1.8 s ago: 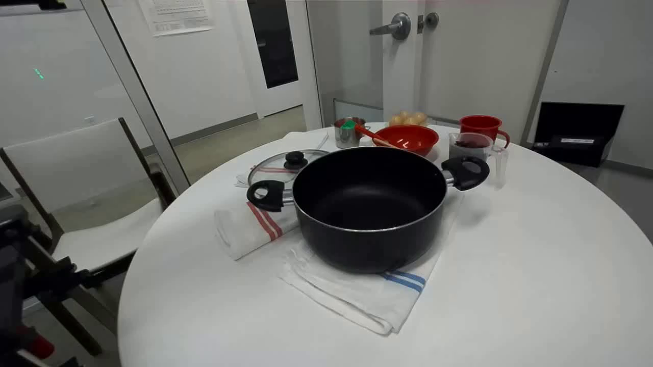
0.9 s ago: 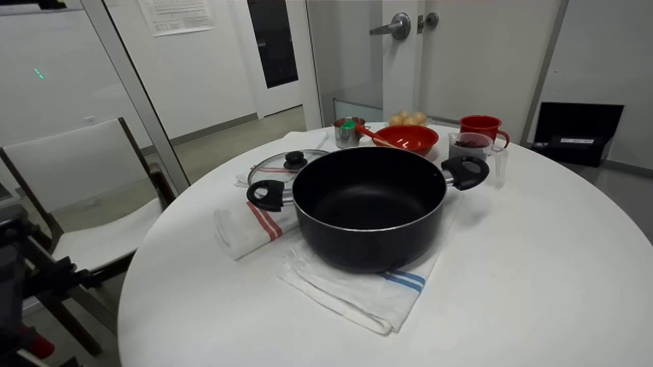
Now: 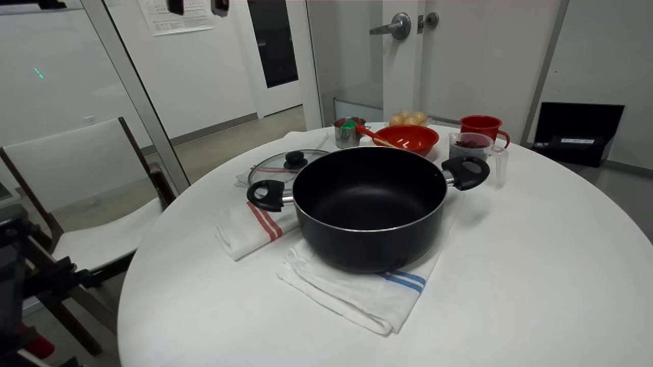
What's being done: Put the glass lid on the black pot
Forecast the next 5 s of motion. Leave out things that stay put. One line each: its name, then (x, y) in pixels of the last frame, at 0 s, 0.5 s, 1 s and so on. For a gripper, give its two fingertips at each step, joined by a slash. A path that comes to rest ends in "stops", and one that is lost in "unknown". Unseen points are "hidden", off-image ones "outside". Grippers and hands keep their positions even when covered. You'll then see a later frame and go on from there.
gripper: (218, 13)/(178, 13) (272, 64)/(238, 65) (285, 98)/(253, 98) (296, 127)/(266, 125) (307, 147)/(278, 143) (311, 157)/(283, 153) (313, 160)/(285, 156) (314, 161)/(286, 157) (313, 162)/(285, 158) (306, 164)/(289, 161) (305, 162)/(290, 159)

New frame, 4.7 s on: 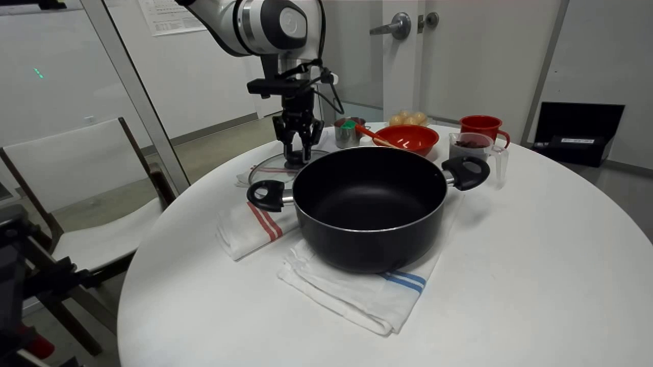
glass lid with black knob: (295, 171) (296, 156) (298, 141) (300, 126) (310, 121) (319, 137) (332, 153) (346, 163) (352, 168) (358, 173) (362, 178)
gripper: (305, 163)/(290, 160) (305, 157)/(290, 155) (305, 133)/(290, 131) (306, 112)/(290, 111) (317, 105)/(301, 104) (326, 120)/(312, 115) (339, 138)/(327, 129) (354, 147)/(344, 136) (363, 151)/(353, 139) (362, 156)/(354, 143) (366, 162)/(358, 149)

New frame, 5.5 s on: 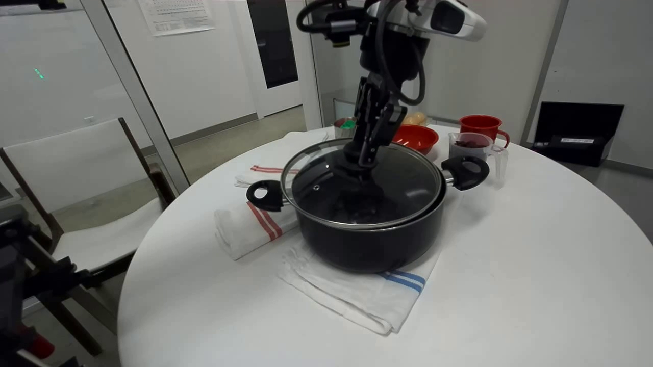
gripper: (365, 166)/(358, 152) (367, 165)/(360, 151) (373, 163)/(365, 149) (376, 163)/(368, 150) (376, 164)/(368, 150) (371, 168)/(364, 155) (370, 169)/(363, 155) (376, 167)/(365, 145) (368, 143)/(357, 123) (330, 136)/(322, 117) (283, 134)/(281, 115)

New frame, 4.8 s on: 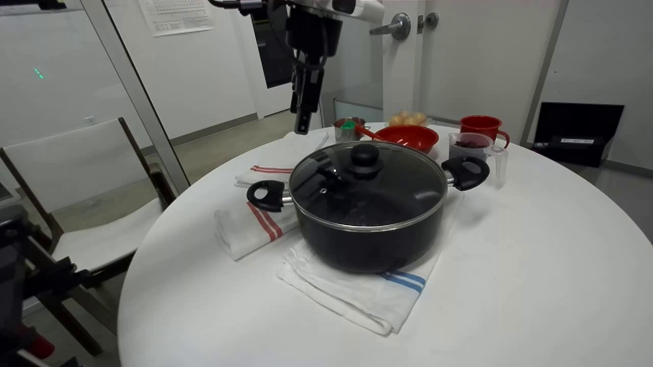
gripper: (301, 134)/(296, 116) (264, 139)/(267, 118) (243, 152)/(250, 139) (238, 166)/(247, 157) (246, 166)/(254, 157) (250, 161)/(259, 152) (256, 169)/(264, 160) (263, 177)/(271, 169) (274, 181)/(282, 174) (281, 181)/(288, 174) (284, 178)/(290, 172)

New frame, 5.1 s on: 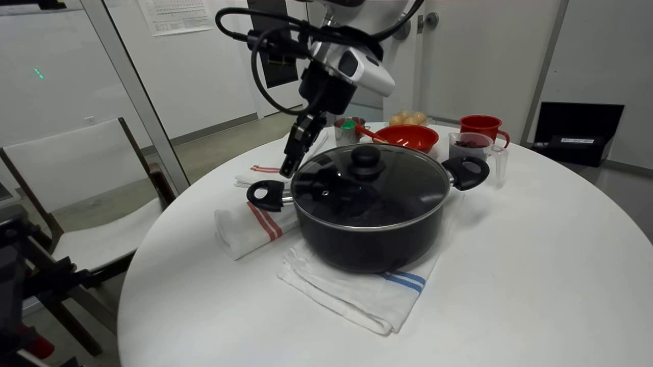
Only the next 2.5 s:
gripper: (285, 177)/(291, 171) (292, 157)/(297, 151) (287, 138)/(292, 132) (265, 127)/(273, 119) (254, 121)/(267, 109) (257, 113)/(272, 101)

